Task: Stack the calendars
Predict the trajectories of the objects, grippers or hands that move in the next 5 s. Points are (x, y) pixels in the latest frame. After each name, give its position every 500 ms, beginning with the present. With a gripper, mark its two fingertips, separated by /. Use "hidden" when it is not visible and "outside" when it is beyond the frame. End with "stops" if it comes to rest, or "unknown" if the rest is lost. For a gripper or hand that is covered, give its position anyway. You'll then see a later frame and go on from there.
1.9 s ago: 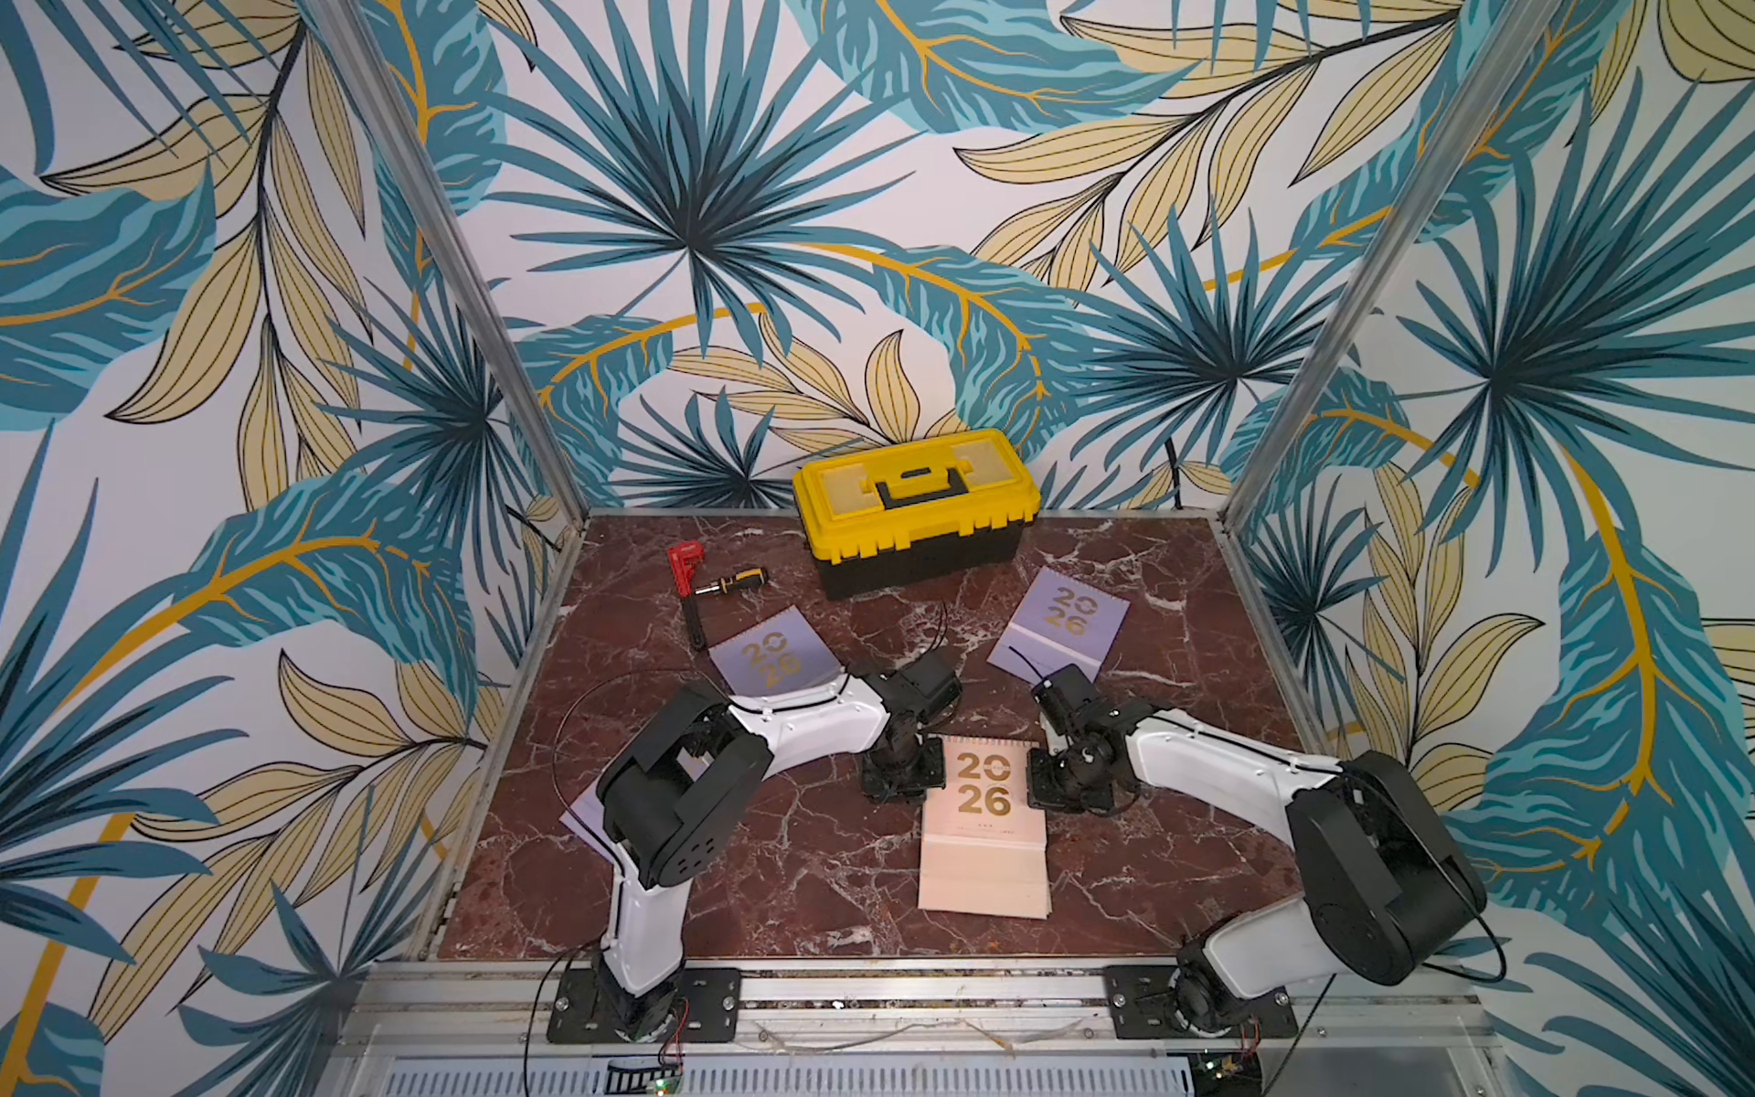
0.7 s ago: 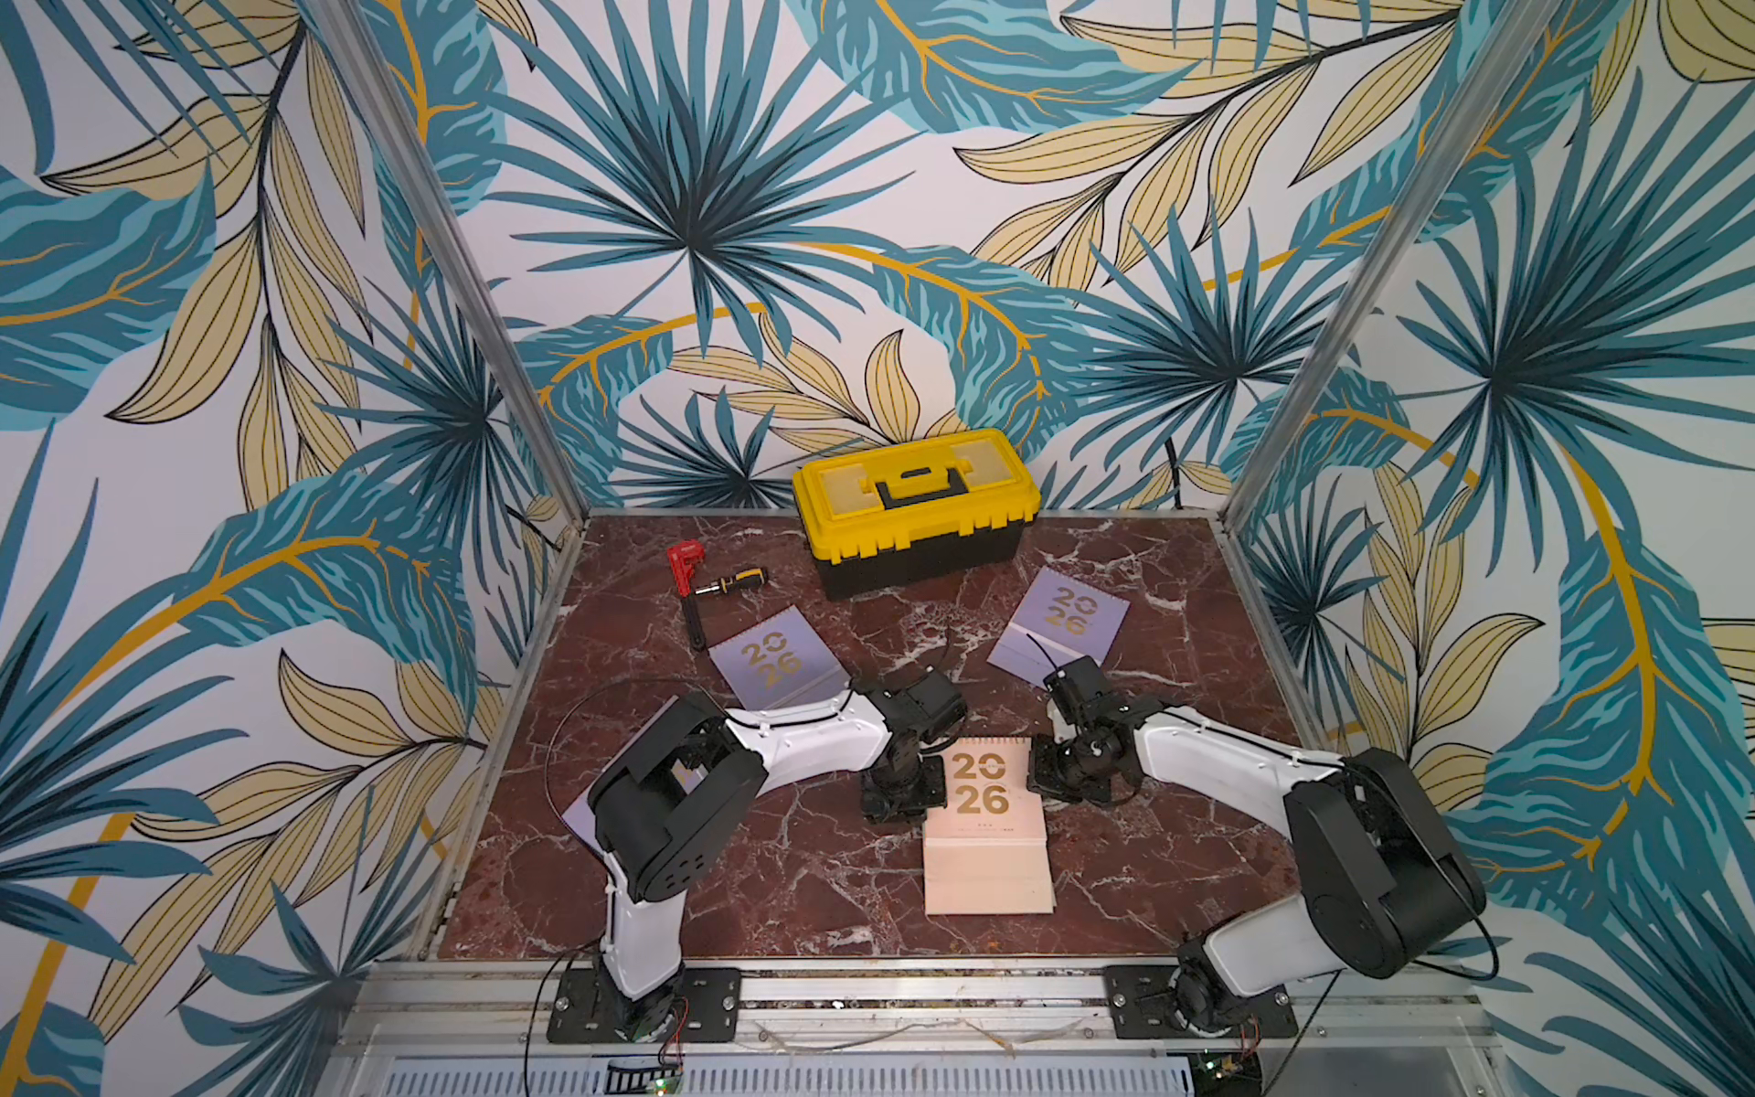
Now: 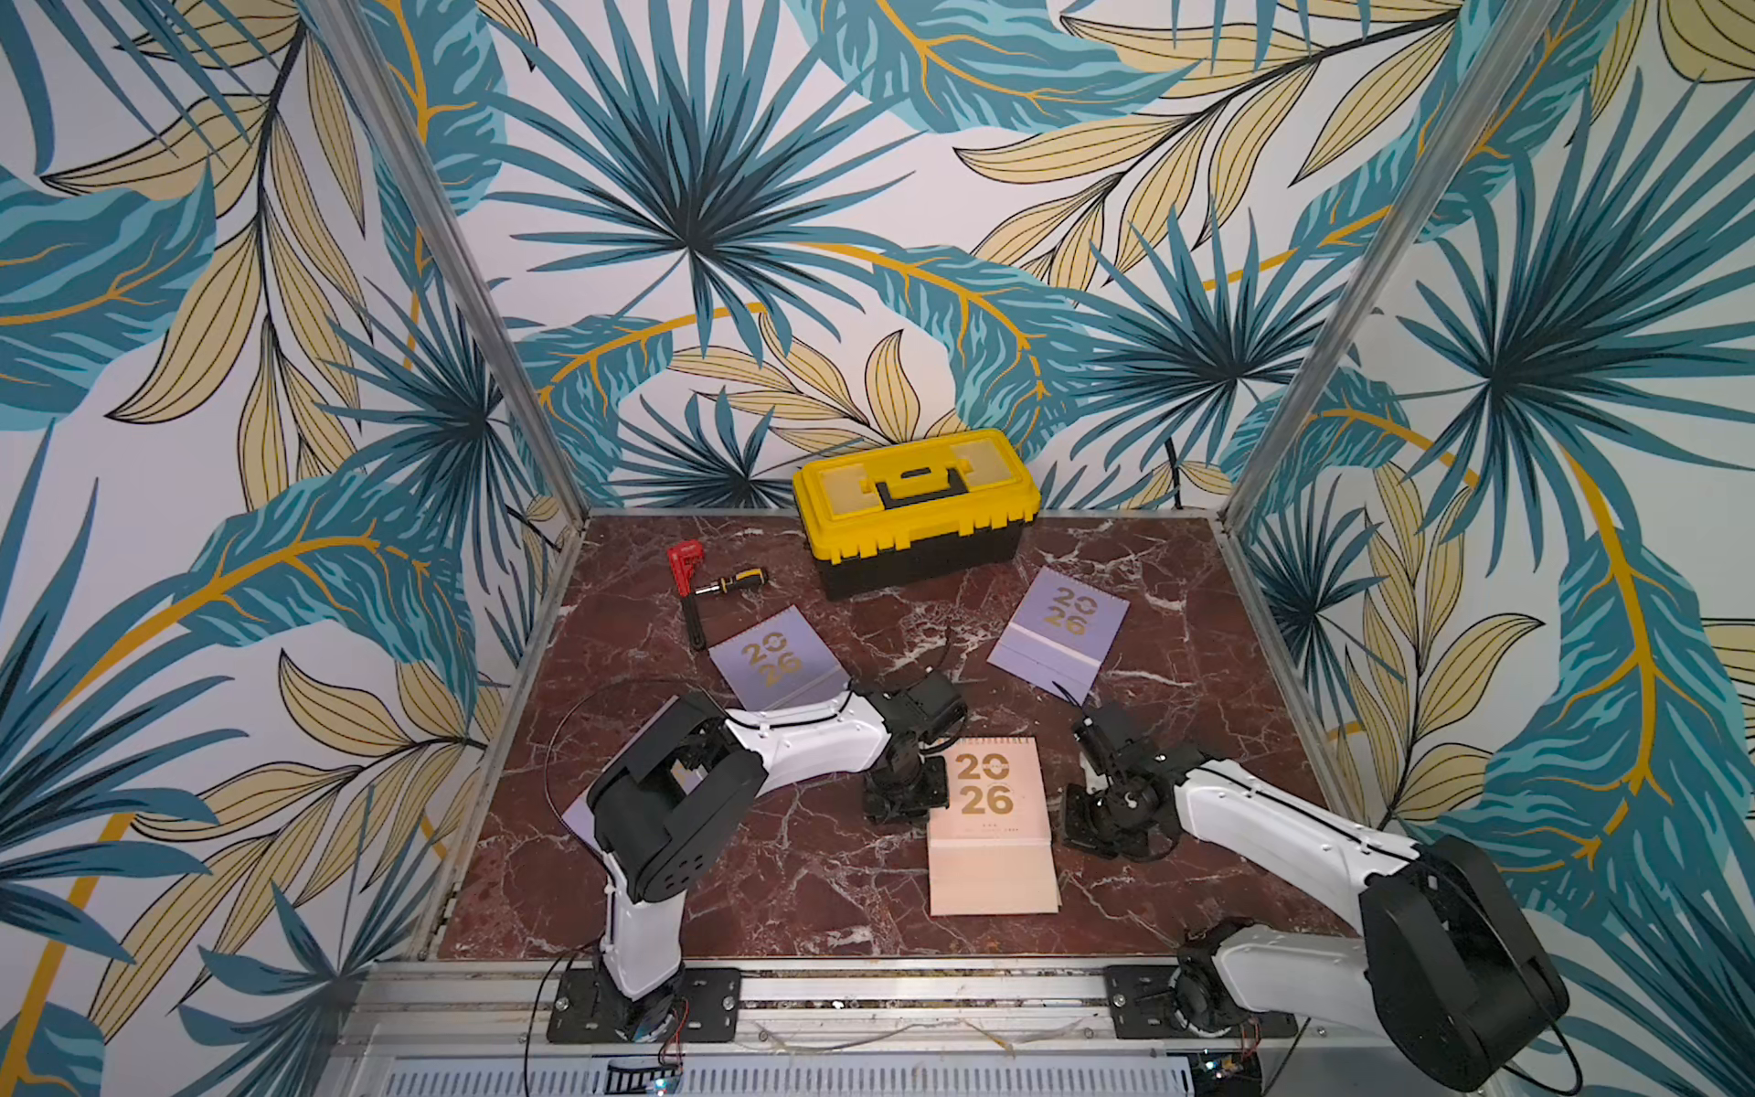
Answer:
robot's left gripper: (924, 824)/(924, 824) (922, 824)/(922, 824) (921, 825)/(921, 825) (917, 824)/(917, 824) (892, 789)/(903, 787) (899, 719)/(927, 715) (960, 646)/(991, 645) (995, 625)/(998, 626) (992, 627)/(992, 627) stops
robot's right gripper: (1070, 844)/(1071, 844) (1047, 844)/(1047, 845) (1044, 844)/(1045, 844) (1064, 844)/(1064, 844) (1105, 762)/(1110, 764) (1125, 670)/(1141, 684) (1116, 660)/(1135, 685) (1118, 644)/(1141, 677) (1126, 603)/(1150, 638) (1093, 529)/(1120, 560) (1068, 554)/(1098, 581)

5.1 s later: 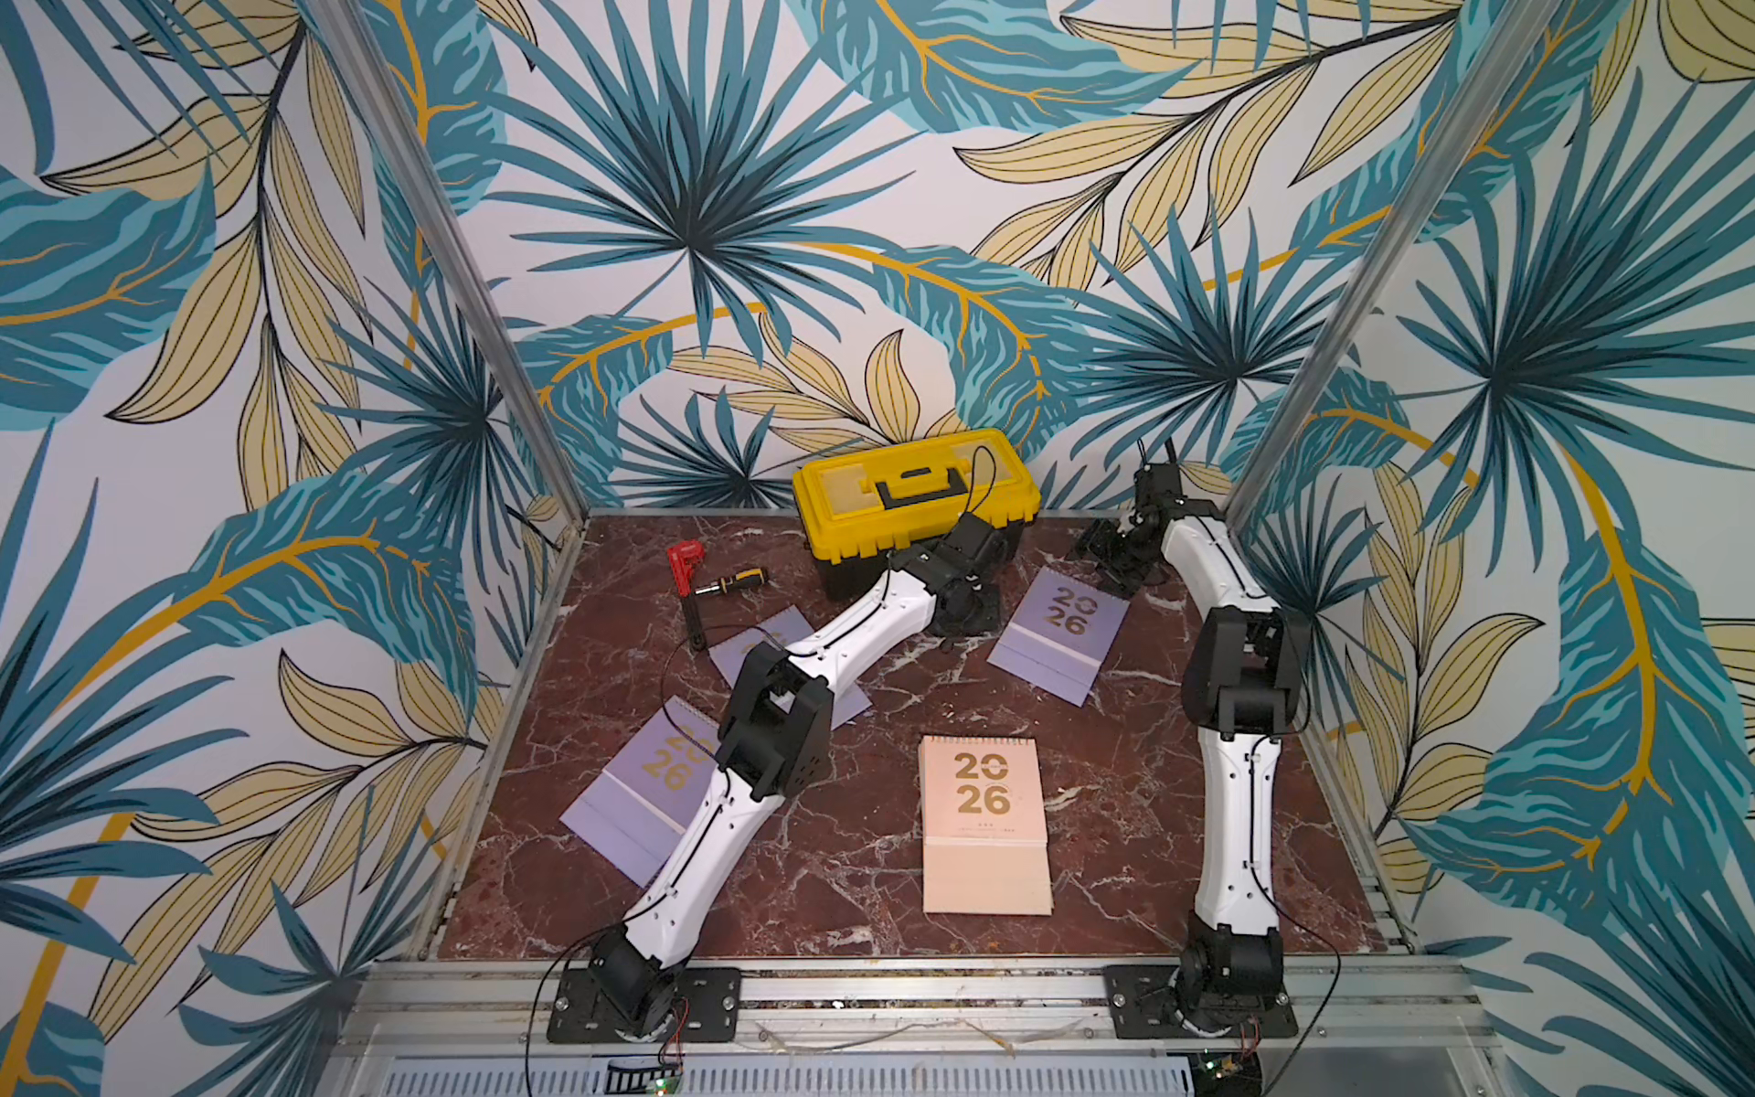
purple 2026 calendar: (1058, 634) (1058, 636) (1058, 637) (1056, 639) (1034, 665) (1028, 674) (1027, 675) (1026, 675) (1008, 660) stops
robot's right gripper: (1068, 557)/(1098, 584) (1065, 564)/(1095, 590) (1065, 534)/(1092, 562) (1067, 557)/(1094, 584) (1054, 596)/(1086, 621) (1065, 606)/(1098, 634) (1079, 651)/(1110, 688) (1071, 680)/(1091, 723) (1050, 643)/(1054, 683) (1040, 637)/(1037, 673) (1031, 650)/(1033, 676)

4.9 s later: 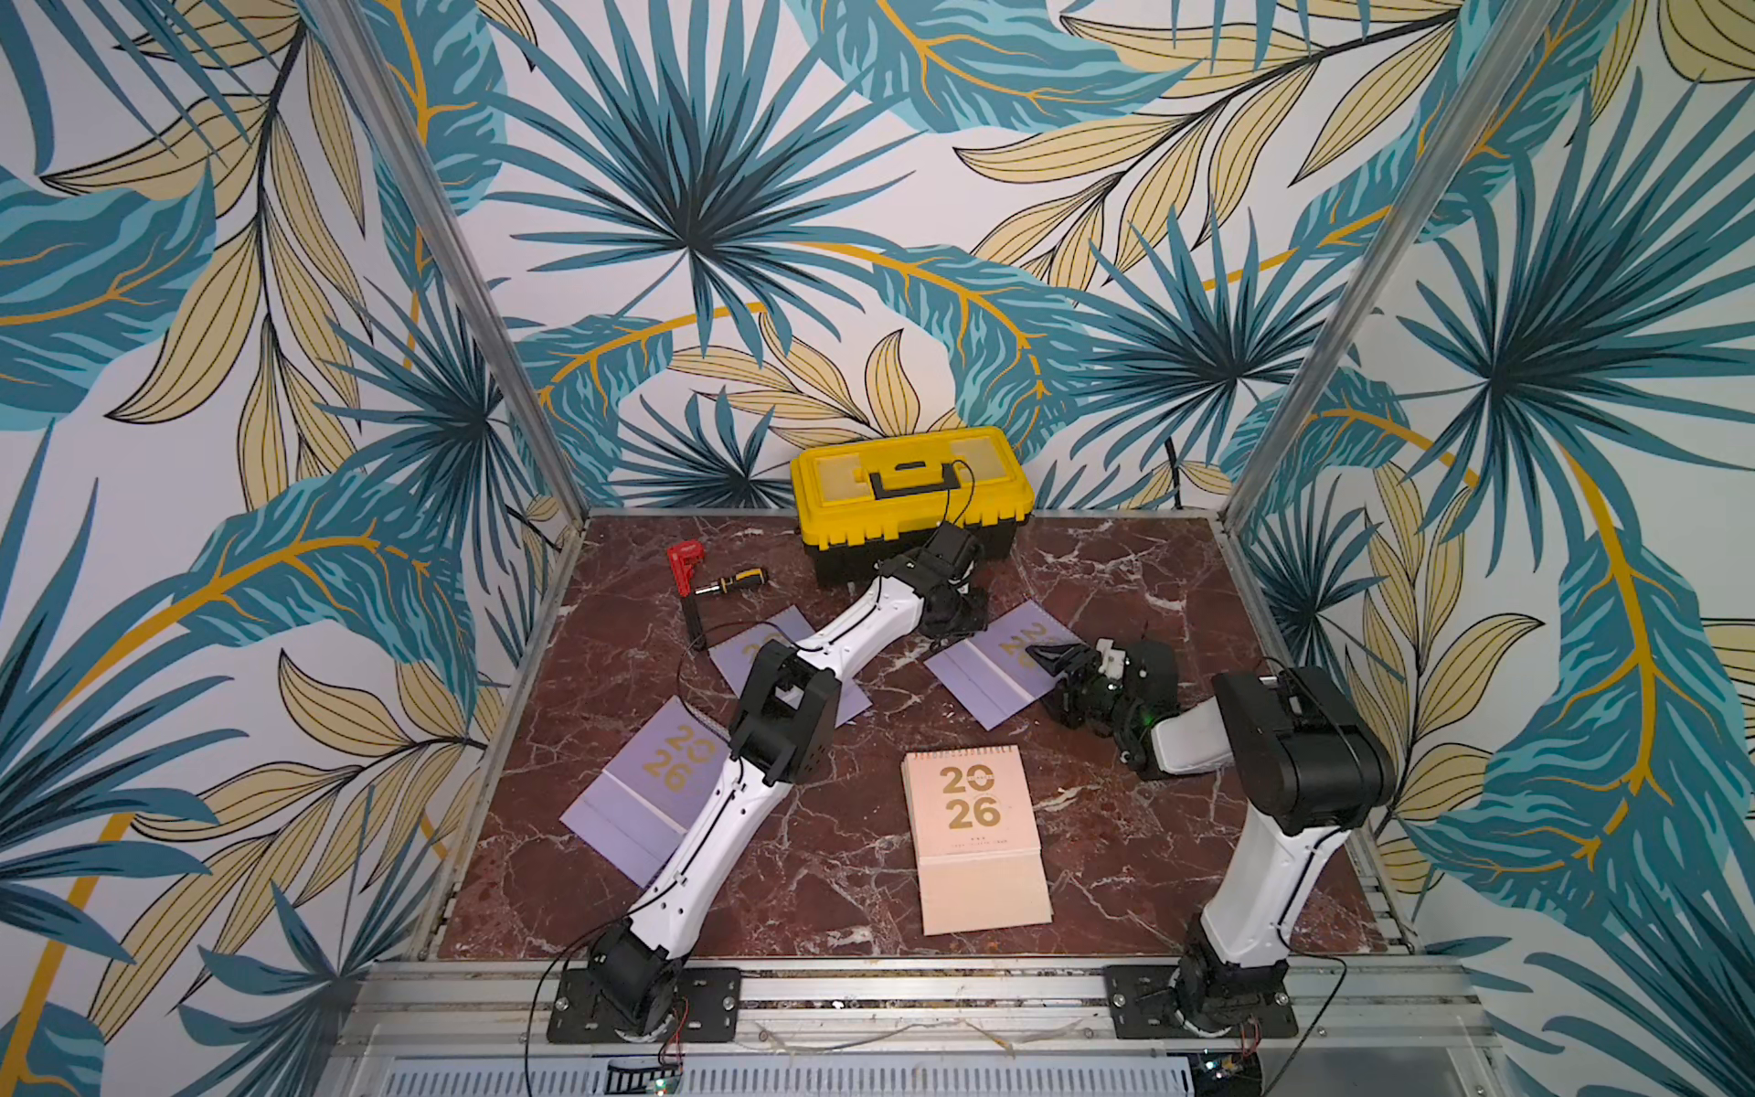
purple 2026 calendar: (1006, 664) (1017, 658) (1045, 625) (1050, 669) (1030, 741) (1003, 800) (988, 810) (979, 819) stops
robot's left gripper: (980, 628)/(980, 628) (985, 627)/(991, 626) (991, 589)/(1008, 588) (967, 607)/(987, 606) (936, 645)/(957, 643) (912, 685)/(933, 683) (903, 721)/(923, 718) (894, 737)/(919, 732) (892, 745)/(918, 740) (881, 775)/(906, 768) (877, 804)/(883, 802)
robot's right gripper: (1029, 649)/(1029, 678) (1035, 651)/(1036, 656) (1060, 613)/(1063, 616) (1064, 656)/(1069, 658) (1042, 721)/(1046, 723) (1011, 785)/(1014, 787) (994, 792)/(997, 794) (988, 800)/(992, 803) (997, 806)/(1017, 814) (1039, 778)/(1070, 785) (1075, 805)/(1101, 811)

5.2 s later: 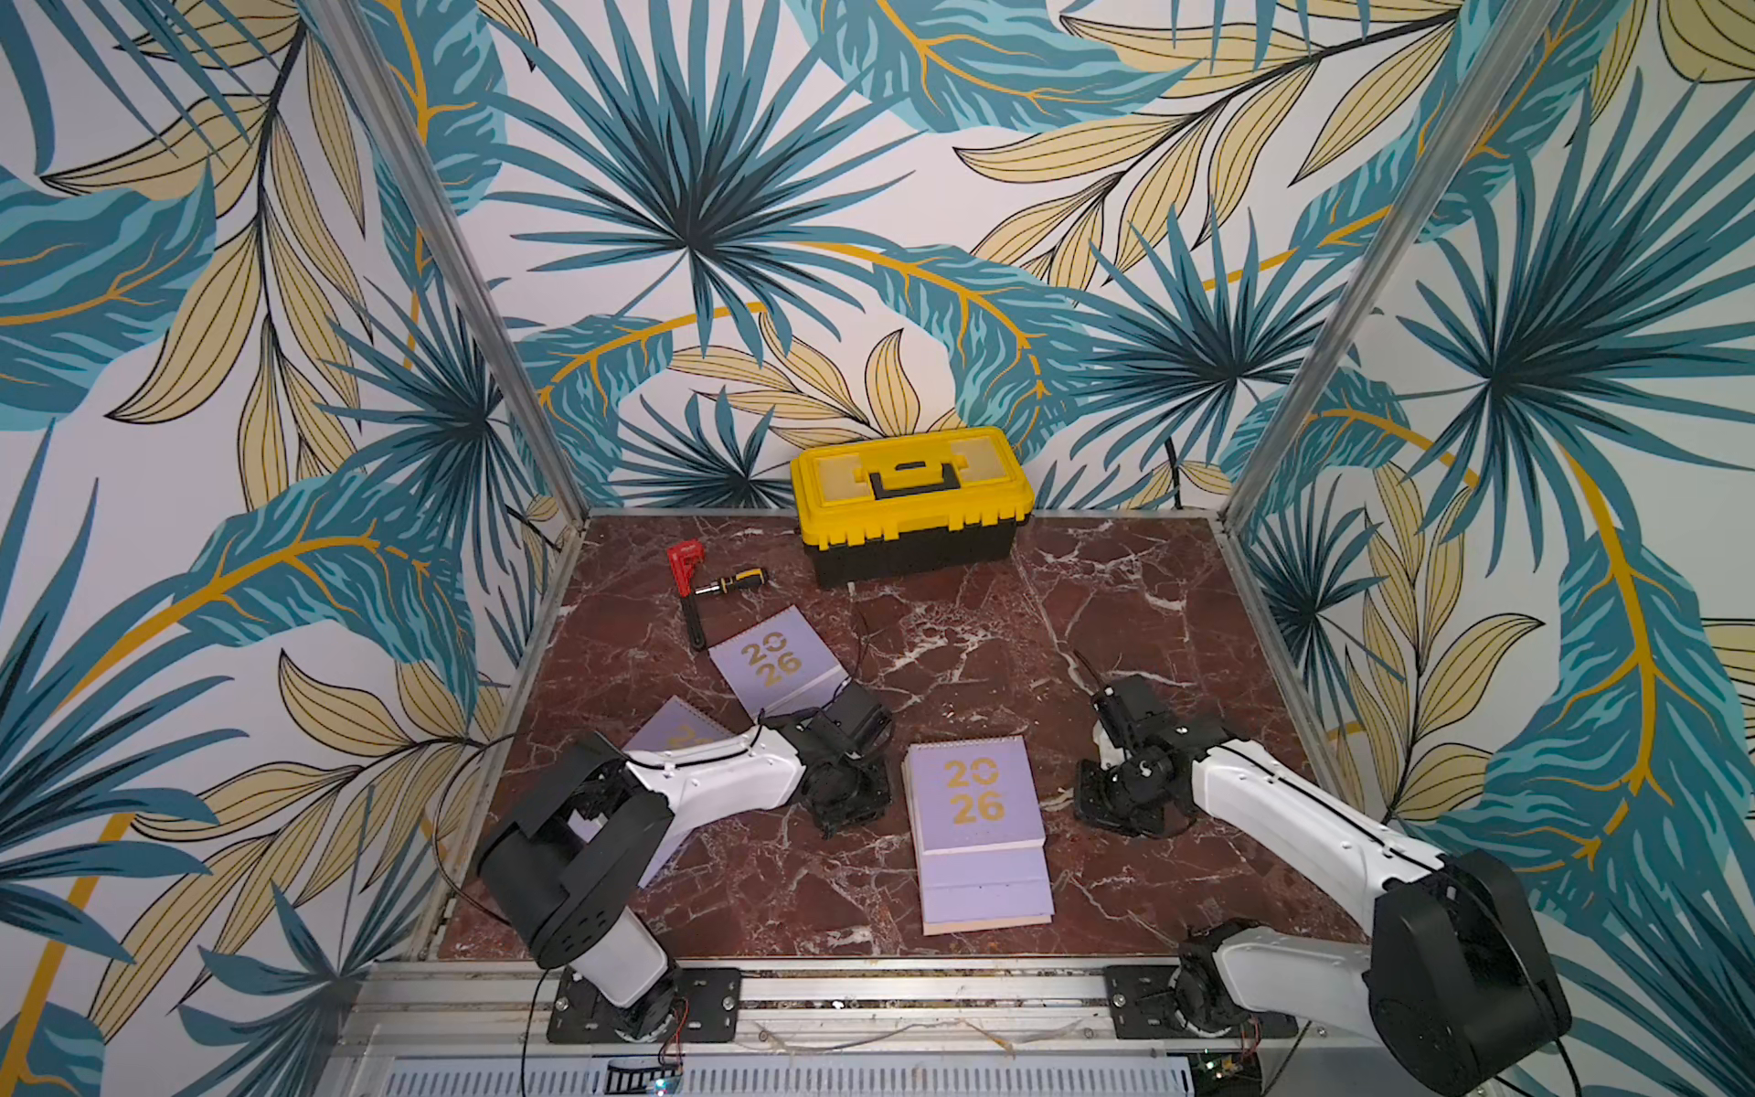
purple 2026 calendar: (790, 683) (790, 683) (790, 683) (790, 683) (790, 683) (790, 683) (792, 687) (803, 699) (823, 723) stops
robot's left gripper: (882, 813)/(883, 813) (903, 798)/(903, 798) (905, 788)/(905, 788) (823, 736)/(835, 731) (751, 634)/(760, 629) (745, 611)/(745, 611) (755, 620)/(755, 620) (782, 627)/(782, 627) (822, 646)/(822, 646) (770, 646)/(770, 646) (755, 694)/(755, 694)
robot's right gripper: (1076, 817)/(1092, 821) (1069, 839)/(1077, 841) (1072, 834)/(1081, 836) (1080, 734)/(1091, 737) (1076, 737)/(1088, 741) (1073, 741)/(1085, 744) (1073, 743)/(1085, 746) (1068, 742)/(1080, 745) (1032, 709)/(1044, 713) (910, 662)/(933, 668) (865, 678)/(896, 691)

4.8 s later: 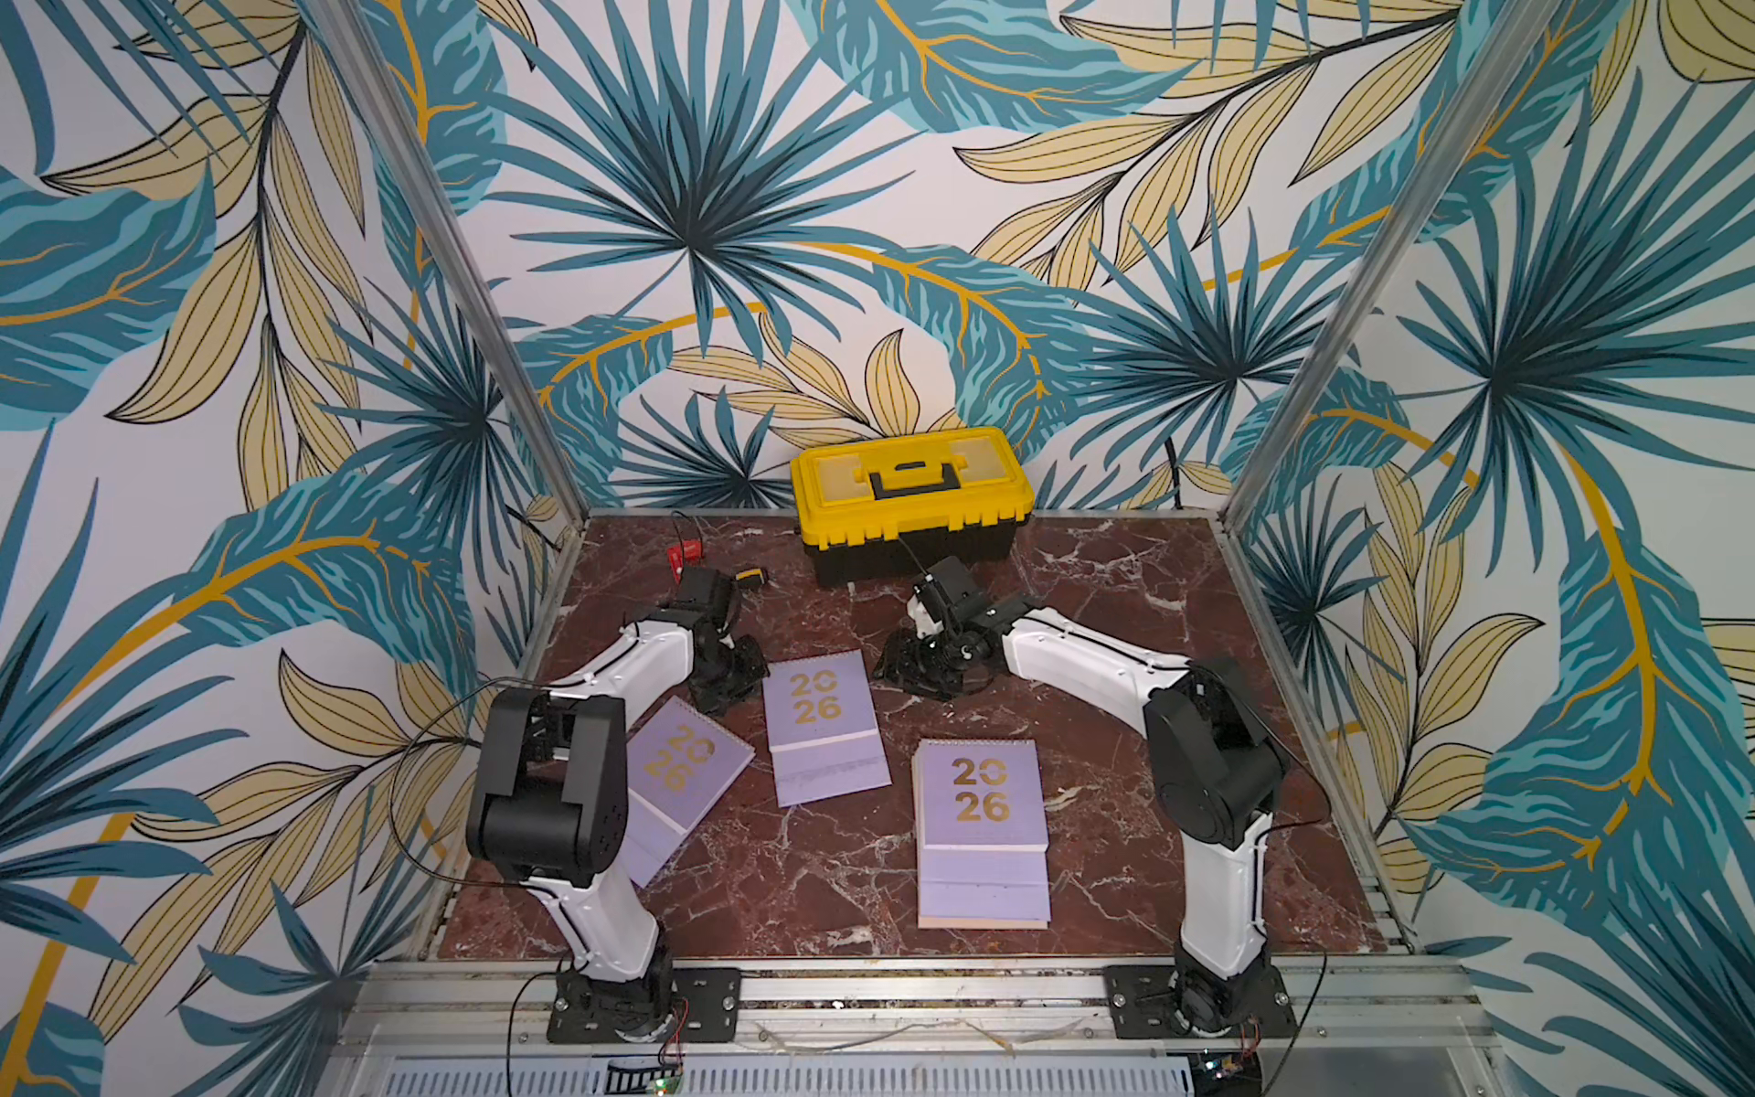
purple 2026 calendar: (825, 727) (825, 727) (825, 727) (825, 727) (817, 716) (812, 699) (812, 708) (809, 705) (809, 688) (869, 732) (930, 776)
robot's left gripper: (756, 691)/(756, 691) (756, 698)/(756, 698) (759, 709)/(759, 709) (763, 710)/(763, 710) (756, 706)/(756, 706) (754, 705)/(754, 705) (755, 705)/(755, 705) (758, 703)/(758, 703) (765, 666)/(765, 666) (774, 647)/(774, 647) (816, 673)/(816, 673)
robot's right gripper: (873, 676)/(904, 686) (856, 680)/(887, 693) (854, 685)/(884, 698) (845, 689)/(874, 703) (835, 670)/(858, 688) (825, 647)/(840, 662) (838, 672)/(843, 676) (835, 668)/(839, 671) (843, 651)/(847, 654) (912, 663)/(916, 667) (988, 718)/(991, 721)

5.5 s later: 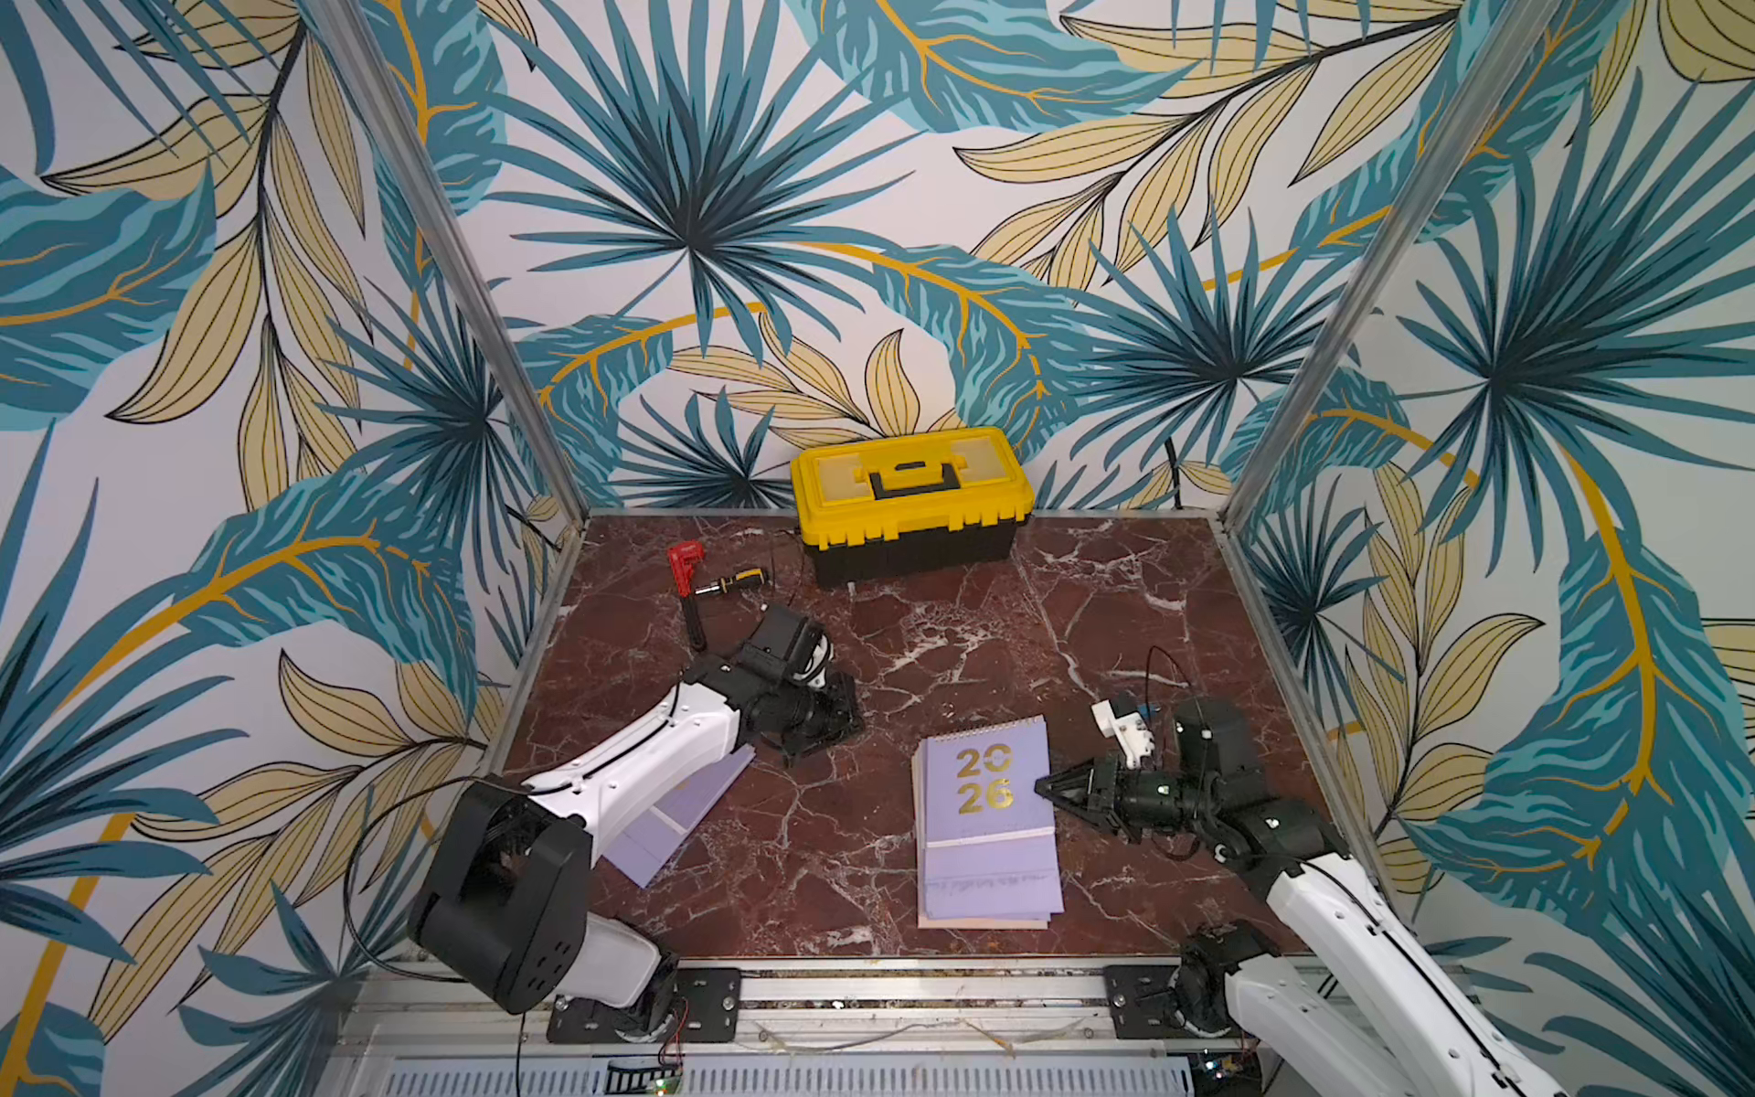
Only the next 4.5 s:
robot's left gripper: (865, 728)/(865, 728) (907, 754)/(907, 754) (913, 763)/(913, 763) stops

